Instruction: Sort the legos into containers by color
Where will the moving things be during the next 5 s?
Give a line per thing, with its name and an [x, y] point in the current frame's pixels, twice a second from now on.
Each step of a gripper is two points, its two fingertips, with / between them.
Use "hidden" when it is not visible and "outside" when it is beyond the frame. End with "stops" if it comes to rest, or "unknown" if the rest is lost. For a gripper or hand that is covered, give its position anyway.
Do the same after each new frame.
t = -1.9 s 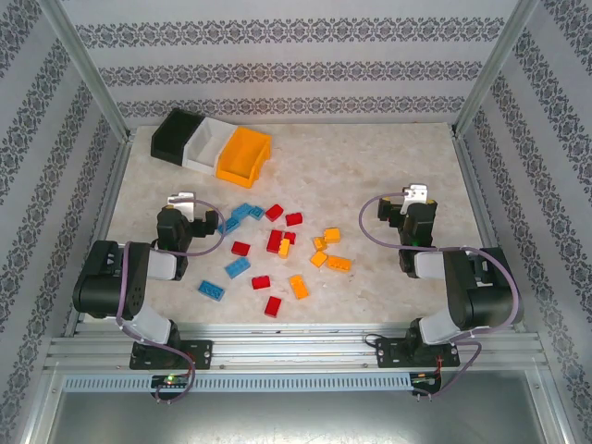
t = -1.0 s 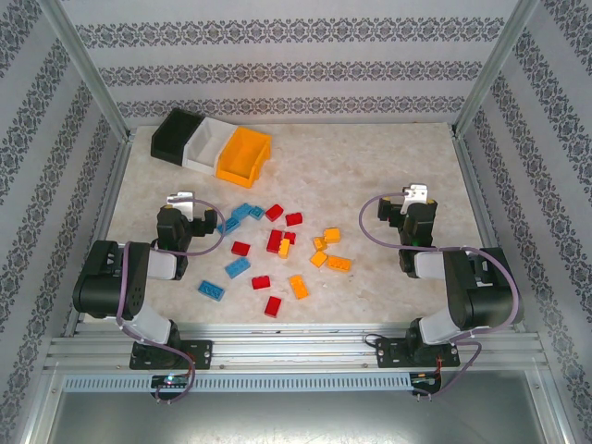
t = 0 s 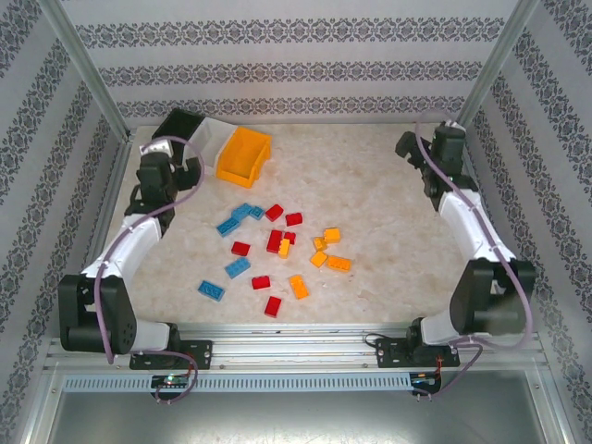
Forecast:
black bin: [177, 136] [177, 136] [179, 137] [188, 142] [210, 151] [241, 162] stops
white bin: [209, 146] [209, 146] [211, 147] [221, 151] [244, 161] [277, 173] stops
orange bin: [243, 156] [243, 156] [246, 157] [257, 161] [281, 173] [314, 187] stops
long orange brick: [339, 264] [339, 264] [339, 264] [339, 264] [339, 264] [339, 264] [339, 264] [339, 264] [339, 264] [342, 263] [348, 253]
robot's left gripper: [156, 169]/[190, 162] [191, 163]/[222, 159] [238, 160]/[265, 160] [257, 170]/[284, 170] [293, 185]/[319, 184] [330, 199]/[354, 195] [320, 186]/[346, 184] [266, 179]/[295, 179] [253, 210]/[282, 210] stops
robot's right gripper: [407, 141]/[435, 158] [353, 180]/[381, 193] [349, 184]/[377, 197] [347, 178]/[376, 191] [350, 182]/[379, 195] [375, 183]/[404, 198] [368, 189]/[397, 202] [341, 243]/[367, 249] [329, 264]/[357, 270] [329, 264]/[350, 268] [336, 258]/[354, 262]

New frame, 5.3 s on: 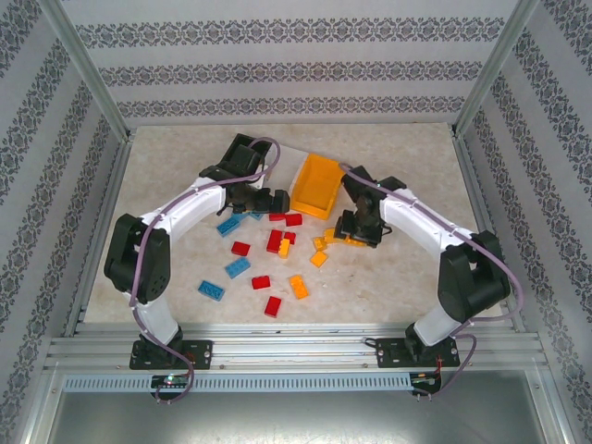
long orange brick: [354, 241] [342, 212] [330, 184] [325, 175] [323, 182] [323, 192] stops
square orange brick: [332, 235] [332, 235] [332, 235] [332, 235] [332, 235] [332, 235] [332, 235] [335, 235] [340, 235] [346, 235] [338, 214]
robot's left gripper: [254, 208]/[283, 208] [257, 201]/[286, 199] [238, 205]/[267, 201] [225, 205]/[254, 200] [225, 206]/[254, 200] [228, 204]/[256, 196] [230, 210]/[258, 201] [235, 212]/[262, 202] [233, 213]/[260, 203] [232, 216]/[259, 205] [238, 214]/[265, 204]
robot's right gripper: [342, 239]/[361, 244] [339, 196]/[357, 200] [318, 178]/[336, 182] [312, 176]/[329, 180] [310, 176]/[332, 181] [315, 170]/[341, 175] [323, 230]/[348, 234] [323, 235]/[342, 236] [329, 234]/[341, 235] [338, 238]/[348, 239] [343, 211]/[353, 213]

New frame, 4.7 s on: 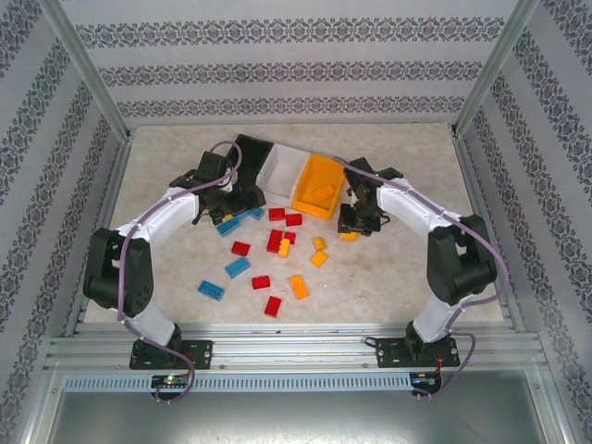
square orange brick: [348, 235] [332, 200] [321, 182] stops
square orange brick: [318, 259] [318, 259] [318, 259] [318, 259] [318, 259] [318, 259] [318, 259] [318, 259] [323, 259] [331, 259] [340, 259]
robot's left gripper: [233, 215]/[261, 204] [238, 214]/[265, 204] [225, 223]/[254, 215] [223, 228]/[253, 219] [231, 218]/[260, 211] [243, 226]/[273, 223] [237, 231]/[267, 227] [235, 232]/[265, 229] [232, 235]/[263, 231] stops
robot's right gripper: [344, 233]/[354, 234] [333, 188]/[343, 190] [316, 179]/[326, 182] [312, 181]/[329, 186] [322, 183]/[341, 189] [309, 256]/[332, 259] [308, 260]/[331, 263] [310, 261]/[330, 263] [311, 256]/[331, 259] [323, 263]/[337, 264] [330, 261]/[340, 262]

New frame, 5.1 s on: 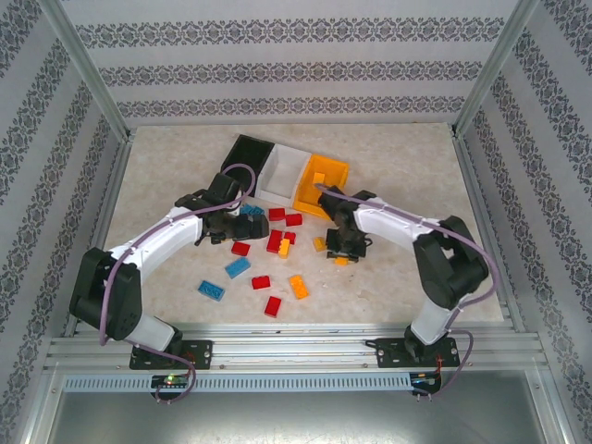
square orange brick: [341, 259] [349, 216] [325, 189] [321, 200] [325, 204] [326, 204] [326, 204] [326, 204] [326, 204] [326, 204] hidden
long blue brick: hidden hidden [228, 226] [228, 226] [228, 226] [225, 231] [214, 214] [235, 170] [243, 162] [253, 175] [253, 175]
robot's left gripper: [232, 236]/[263, 232] [238, 229]/[268, 224] [217, 231]/[247, 224] [214, 226]/[242, 230] [218, 225]/[240, 233] [225, 226]/[233, 229] [206, 221]/[215, 221] [236, 161]/[243, 159] [239, 159]/[247, 157] [235, 167]/[248, 164] [230, 196]/[248, 198]
robot's right gripper: [336, 258]/[346, 260] [343, 206]/[353, 210] [320, 185]/[330, 188] [320, 180]/[337, 185] [325, 184]/[343, 190] [326, 191]/[345, 197] [313, 194]/[332, 200] [338, 219]/[357, 226] [342, 218]/[362, 225] [336, 213]/[355, 220] [320, 218]/[340, 224]

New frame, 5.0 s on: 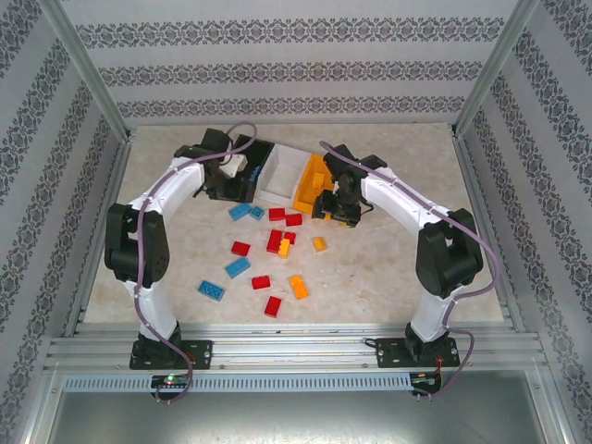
small orange brick: [319, 243] [319, 243] [319, 243] [319, 243] [319, 243] [319, 243] [319, 243] [319, 243] [319, 243] [320, 240] [315, 221]
long blue brick: [240, 211] [240, 211] hidden hidden hidden [241, 160] [241, 167] [246, 167] stops
robot's left gripper: [230, 197]/[248, 199] [232, 207]/[249, 212] [229, 208]/[245, 213] [229, 216]/[234, 218] [229, 191]/[235, 192] [239, 168]/[245, 169] [234, 164]/[248, 166] [219, 215]/[235, 213] [221, 222]/[238, 218] [225, 220]/[241, 216] [229, 216]/[244, 212]
robot's right gripper: [320, 218]/[339, 224] [326, 225]/[346, 231] [329, 225]/[350, 230] [327, 223]/[348, 229] [323, 224]/[343, 230] [326, 229]/[347, 234] [325, 231]/[347, 236] [316, 244]/[335, 245] [313, 244]/[328, 244] [317, 244]/[325, 244] [312, 216]/[319, 217]

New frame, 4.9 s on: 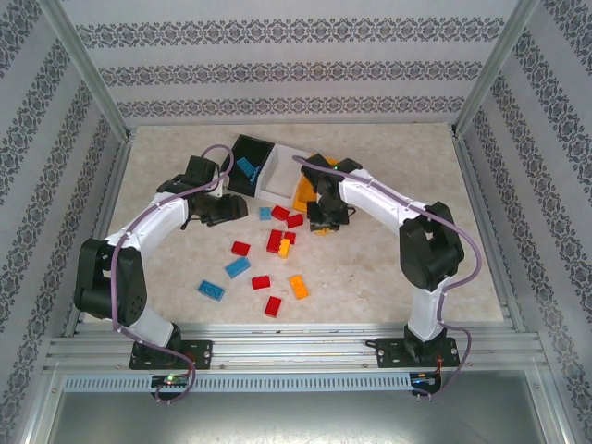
black bin: [247, 166] [247, 166] [247, 166] [247, 166] [247, 166] [247, 166] [247, 166] [251, 165] [275, 168] stops
white bin: [283, 176] [283, 176] [283, 176] [283, 176] [283, 176] [283, 176] [283, 176] [286, 176] [308, 187] stops
orange bin: [321, 187] [321, 187] [321, 187] [321, 187] [321, 187] [321, 187] [321, 187] [324, 187] [344, 206] stops
long orange brick: hidden [324, 192] hidden [324, 192] [324, 192] hidden [324, 192] [327, 193] [349, 212] stops
square orange brick: hidden [318, 180] hidden [318, 180] [318, 180] hidden [318, 180] [321, 181] [348, 198] stops
square orange brick: hidden [326, 204] [326, 204] [326, 204] [326, 204] [326, 204] [326, 204] [329, 204] [348, 224] stops
small orange brick: [321, 229] [292, 185] [286, 174] [286, 173] [286, 173] [286, 173] [286, 173] [290, 173] [317, 185] stops
long blue brick: [253, 175] [253, 175] [253, 175] [253, 175] [253, 175] hidden [253, 175] [258, 175] [282, 179] stops
long blue brick: [246, 167] [246, 167] [246, 167] [246, 167] [246, 167] hidden [246, 167] [249, 167] [278, 170] [280, 171] [282, 168]
robot's left gripper: [228, 217]/[244, 213] [232, 221]/[248, 216] [253, 237]/[269, 237] [281, 243]/[292, 245] [284, 244]/[293, 248] [253, 214]/[269, 214] [230, 217]/[246, 213] [225, 224]/[241, 220] [228, 223]/[244, 219] [229, 224]/[245, 219] [230, 218]/[246, 213]
robot's right gripper: [318, 230]/[325, 230] [284, 172]/[293, 174] [294, 185]/[311, 190] [333, 235]/[349, 240] [337, 242]/[353, 248] [308, 195]/[324, 198] [278, 167]/[295, 165] [279, 167]/[296, 163] [309, 183]/[323, 179] [313, 184]/[327, 181] [316, 183]/[325, 181]

